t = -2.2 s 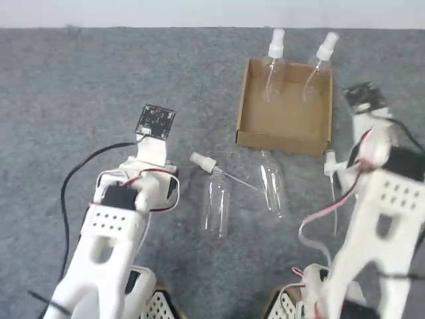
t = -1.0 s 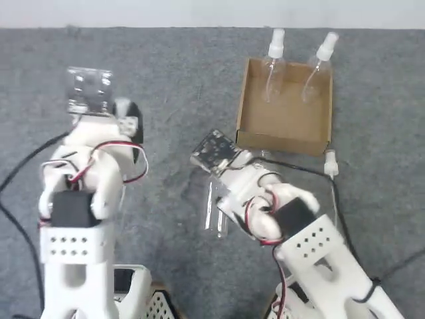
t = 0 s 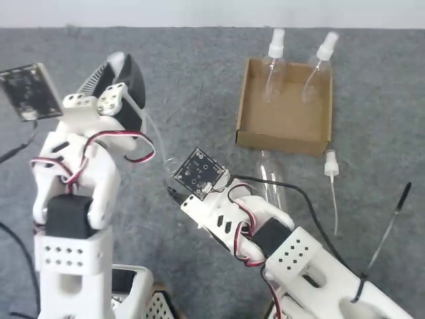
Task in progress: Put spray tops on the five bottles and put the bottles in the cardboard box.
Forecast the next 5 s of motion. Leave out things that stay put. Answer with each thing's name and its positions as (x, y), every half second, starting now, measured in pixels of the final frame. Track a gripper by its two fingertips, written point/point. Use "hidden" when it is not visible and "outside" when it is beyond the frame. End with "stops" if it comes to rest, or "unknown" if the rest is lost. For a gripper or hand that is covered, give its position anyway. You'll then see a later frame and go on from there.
clear plastic bottle: (191, 185) (189, 185) (188, 186) (187, 186) (189, 185) (191, 184) (191, 183) (191, 183) (197, 181) (209, 155) (212, 124)
white spray top with tube: (137, 104) (149, 123) (161, 143) (170, 154) (172, 155) (175, 156) (176, 155) (177, 155) (182, 154) (197, 125) (202, 88)
left gripper: (108, 60)/(129, 54) (125, 85)/(145, 81) (142, 110)/(162, 108) (152, 125)/(171, 124) (152, 123)/(171, 124) (152, 122)/(171, 124) (137, 122)/(158, 123) (131, 132)/(151, 131) (138, 138)/(157, 138) (148, 142)/(170, 145) (163, 149)/(195, 163)
right gripper: (167, 188)/(191, 164) (165, 188)/(188, 162) (163, 187)/(184, 160) (163, 186)/(184, 158) (166, 185)/(187, 158) (169, 183)/(190, 158) (170, 180)/(192, 156) (169, 179)/(192, 156) (174, 179)/(197, 156) (187, 150)/(214, 131) (187, 114)/(221, 95)

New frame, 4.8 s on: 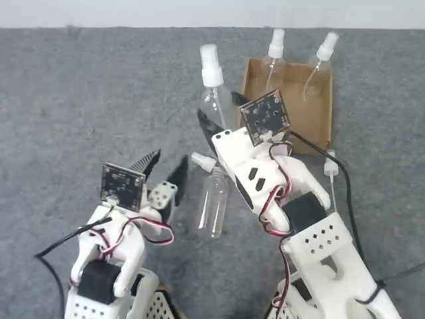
clear plastic bottle: (222, 121) (198, 128) (241, 122) (284, 117) (285, 99) (276, 83) (268, 92) (267, 96) (267, 97) (268, 97) (270, 98)
white spray top with tube: (214, 85) (184, 92) (233, 87) (283, 81) (288, 67) (281, 57) (270, 69) (269, 73) (269, 74) (271, 75) (274, 76)
left gripper: (160, 149)/(187, 155) (167, 150)/(207, 175) (167, 149)/(207, 170) (167, 149)/(208, 165) (164, 147)/(187, 156) (162, 146)/(166, 148) stops
right gripper: (198, 109)/(232, 92) (171, 120)/(203, 99) (215, 109)/(251, 95) (259, 97)/(299, 91) (267, 79)/(300, 76) (264, 67)/(290, 64) (254, 79)/(280, 76) (254, 83)/(279, 80) (254, 85)/(279, 81) (255, 86)/(282, 83) (256, 89)/(287, 85)

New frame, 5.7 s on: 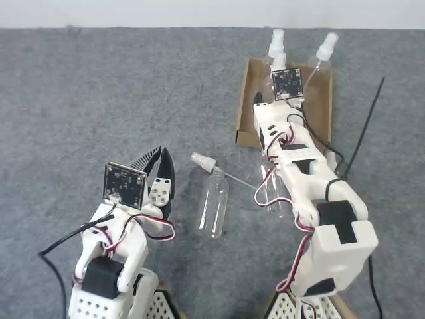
clear plastic bottle: (272, 185) (272, 185) (272, 185) (272, 185) (272, 185) (276, 188) (315, 194) (377, 205) (395, 210) hidden hidden
right gripper: (258, 92)/(294, 88) (256, 116)/(290, 112) (254, 141)/(286, 136) (252, 165)/(283, 159) (254, 181)/(282, 176) (262, 188)/(286, 183) (300, 189)/(323, 186) (362, 196)/(385, 196) (379, 199)/(403, 199) (351, 184)/(375, 184) (324, 170)/(345, 170)

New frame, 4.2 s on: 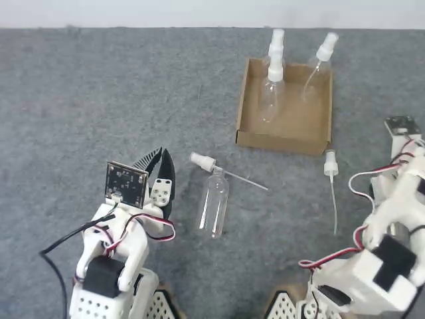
white spray top with tube: (333, 185) (333, 185) (333, 185) (342, 186) hidden (246, 198) (183, 195) (181, 193) stops
left gripper: (162, 147)/(166, 148) (162, 147)/(166, 148) (162, 147)/(166, 148) (162, 147)/(166, 148) (162, 147)/(166, 148) (143, 144)/(147, 144) (124, 140)/(129, 141) (125, 140)/(129, 141) (139, 149)/(148, 150) (154, 157)/(167, 159) (169, 166)/(187, 167)
right gripper: (377, 197)/(402, 197) (334, 175)/(356, 175) (323, 170)/(343, 170) (335, 171)/(348, 171) (323, 170)/(335, 170) (232, 180)/(243, 175) (174, 178)/(185, 175) (172, 175)/(185, 171) (242, 182)/(259, 181) (313, 190)/(333, 190) (383, 197)/(407, 199)

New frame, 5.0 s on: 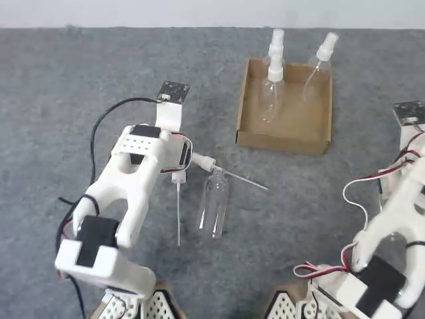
clear plastic bottle: (386, 205) (386, 205) (386, 205) (386, 205) (384, 198) hidden hidden hidden (193, 191) (192, 192) (192, 187)
white spray top with tube: (179, 193) (173, 194) (164, 191) (157, 193) (157, 193) (151, 187) (114, 146) (115, 117) (134, 115) (149, 128) (169, 143)
left gripper: (169, 166)/(187, 167) (170, 169)/(181, 170) (164, 163)/(176, 165) (159, 165)/(171, 167) (158, 165)/(170, 167) (152, 150)/(166, 150) (97, 110)/(119, 106) (81, 79)/(106, 71) (102, 75)/(125, 68) (125, 92)/(145, 85) (151, 113)/(171, 110)
right gripper: (383, 197)/(407, 199) (382, 197)/(406, 198) (379, 196)/(403, 197) (373, 195)/(397, 196) (366, 187)/(389, 188) (345, 169)/(369, 169) (249, 176)/(272, 165) (190, 197)/(210, 178) (171, 193)/(193, 173) (168, 195)/(190, 173) (172, 186)/(193, 164)

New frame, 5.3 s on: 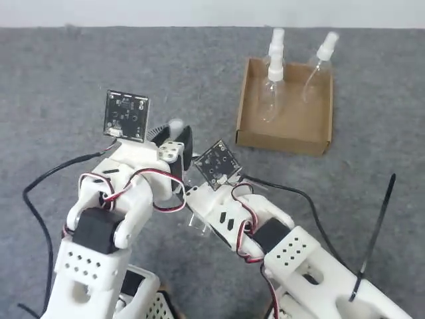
clear plastic bottle: (193, 182) (193, 182) (193, 182) (209, 166) (228, 145) (226, 132) (222, 132) (217, 135) stops
white spray top with tube: (182, 152) (187, 156) (188, 158) (205, 140) (224, 115) (221, 101) (215, 101) (210, 104) stops
left gripper: (168, 126)/(189, 126) (145, 112)/(172, 112) (153, 118)/(178, 122) (144, 127)/(171, 130) (157, 145)/(182, 148) (165, 148)/(190, 153) (167, 148)/(198, 159) (167, 148)/(207, 165) (167, 148)/(213, 168) (168, 149)/(214, 169) (166, 152)/(212, 171)
right gripper: (175, 178)/(195, 157) (174, 173)/(197, 155) (174, 174)/(197, 156) (189, 155)/(215, 139) (206, 129)/(235, 115) (204, 117)/(235, 102) (198, 118)/(230, 103) (193, 121)/(224, 106) (191, 122)/(223, 106) stops

